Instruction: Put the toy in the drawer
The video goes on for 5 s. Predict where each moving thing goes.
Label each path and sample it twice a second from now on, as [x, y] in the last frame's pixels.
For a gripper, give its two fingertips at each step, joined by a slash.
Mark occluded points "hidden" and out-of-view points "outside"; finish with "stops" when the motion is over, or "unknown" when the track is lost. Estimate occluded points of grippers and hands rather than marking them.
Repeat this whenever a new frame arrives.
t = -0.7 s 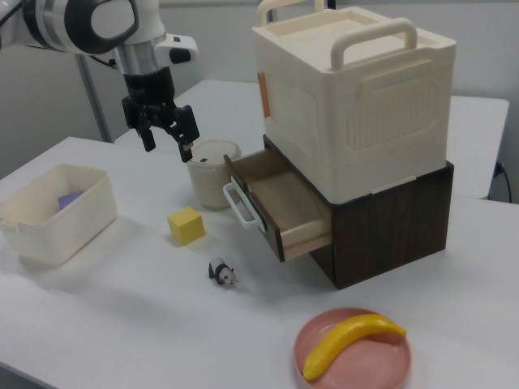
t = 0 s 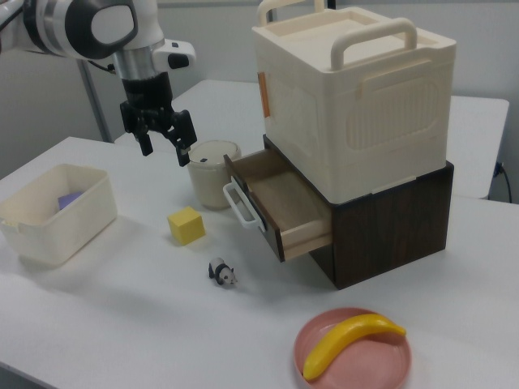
toy panda: [222, 271] [222, 271] [222, 271] [222, 271] [222, 271] [222, 271] [222, 271] [219, 261] [211, 234] [203, 206] [209, 186]
black gripper: [148, 154]/[184, 165] [157, 185]/[195, 185] [166, 216]/[207, 205] [177, 240]/[218, 222] [191, 253]/[231, 235] [197, 264]/[232, 248] [203, 274]/[232, 261] [205, 270]/[230, 260] [201, 242]/[223, 235] [196, 214]/[215, 209] [204, 194]/[221, 191]

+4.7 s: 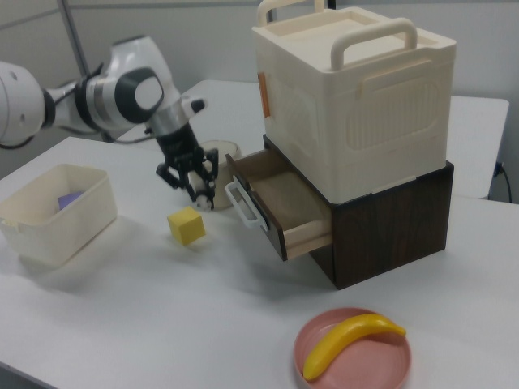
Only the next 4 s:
toy panda: [199, 193] [218, 180] [237, 166] [255, 157] [261, 176] [267, 191] stops
black gripper: [194, 201]/[212, 197] [214, 187]/[230, 185] [234, 173]/[249, 173] [248, 160]/[263, 162] [228, 152]/[256, 154] [203, 144]/[241, 147] [161, 138]/[196, 146] [143, 135]/[178, 145] [139, 133]/[175, 144]

